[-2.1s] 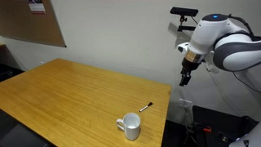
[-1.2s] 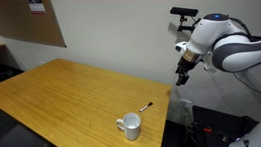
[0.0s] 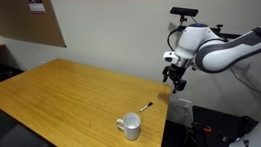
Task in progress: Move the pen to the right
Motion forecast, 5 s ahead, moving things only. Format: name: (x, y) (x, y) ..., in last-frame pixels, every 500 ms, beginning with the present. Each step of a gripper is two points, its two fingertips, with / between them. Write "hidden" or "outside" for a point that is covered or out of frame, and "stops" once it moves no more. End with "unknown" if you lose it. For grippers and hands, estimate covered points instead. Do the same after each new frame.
gripper: (164, 82)/(173, 92) (162, 89)/(174, 98) (161, 90)/(173, 98) (161, 93)/(173, 101) (161, 92)/(173, 100) (159, 92)/(171, 100) (157, 95)/(170, 102) (153, 97)/(166, 104) (150, 97)/(161, 103) (147, 97)/(158, 103) (145, 99)/(156, 105)

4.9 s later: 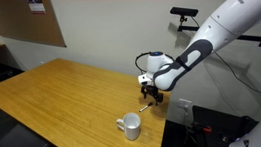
white marker pen with black cap: (146, 107) (146, 107) (146, 107) (146, 107) (146, 107) (146, 107) (145, 107) (144, 104) (143, 97) (144, 89) (146, 83)
gripper: (145, 98)/(156, 104) (145, 100)/(156, 106) (144, 102)/(155, 107) (143, 101)/(153, 107) (142, 101)/(152, 107) (143, 103)/(150, 107) (144, 104)/(147, 106) (144, 104)/(146, 105) (143, 96)/(144, 96) (145, 88)/(146, 89) (148, 83)/(148, 84)

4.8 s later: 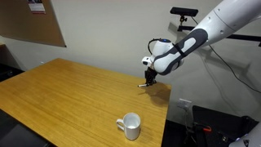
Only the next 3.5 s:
white marker pen with black cap: (145, 85) (148, 81) (149, 79) (150, 77) (149, 82) (148, 89) stops
gripper: (147, 85)/(147, 86) (150, 80)/(150, 81) (151, 79)/(151, 80) (152, 77)/(152, 78) (153, 77)/(152, 78) (153, 75)/(151, 79) (152, 75)/(151, 82) (150, 78)/(150, 87)

